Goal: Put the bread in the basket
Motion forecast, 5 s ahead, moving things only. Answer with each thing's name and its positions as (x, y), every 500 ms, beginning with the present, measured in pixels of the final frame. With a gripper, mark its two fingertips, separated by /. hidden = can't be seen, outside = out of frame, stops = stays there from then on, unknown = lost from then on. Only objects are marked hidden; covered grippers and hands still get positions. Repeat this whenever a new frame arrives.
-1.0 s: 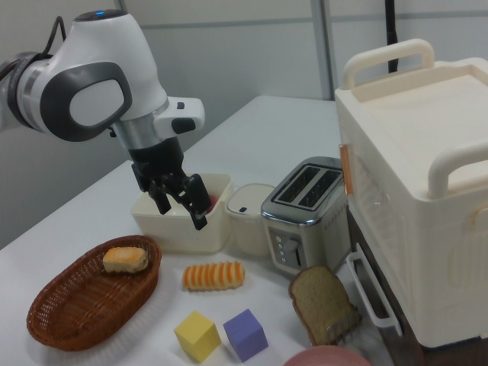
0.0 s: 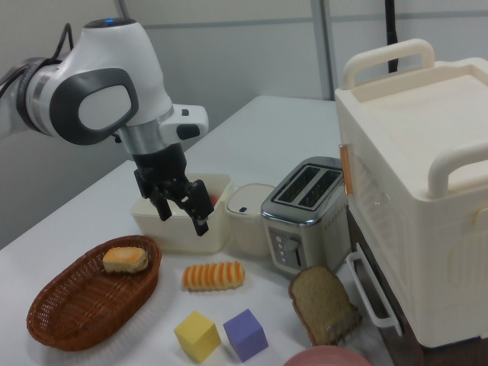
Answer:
gripper: (203, 232)/(170, 219) (208, 253)/(180, 235) (223, 262)/(198, 240) (219, 260)/(195, 239) (223, 256)/(205, 230) (209, 268)/(203, 241) (219, 275)/(223, 246) (222, 277)/(225, 250) (223, 280)/(224, 254) (224, 282)/(224, 255) (226, 284)/(225, 264)

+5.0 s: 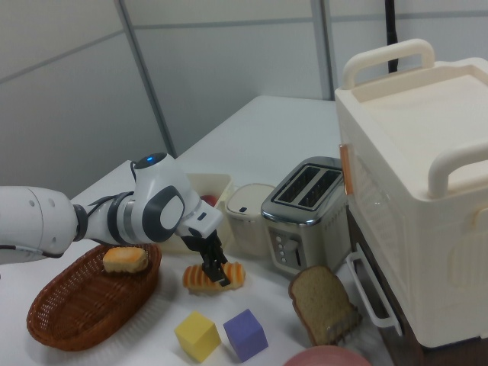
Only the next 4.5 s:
ridged orange bread roll: (213, 276) (216, 274) (182, 268) (135, 259) (89, 253) (65, 268) (73, 282) (89, 295) (93, 298) (93, 298)
gripper: (226, 284)/(225, 265) (228, 276)/(228, 272) (222, 260)/(222, 256) (163, 247)/(162, 245) (106, 248)/(105, 247) (80, 262)/(78, 261) (81, 268)/(71, 265) (88, 256)/(72, 250) (124, 218)/(103, 213) (167, 218)/(139, 207)

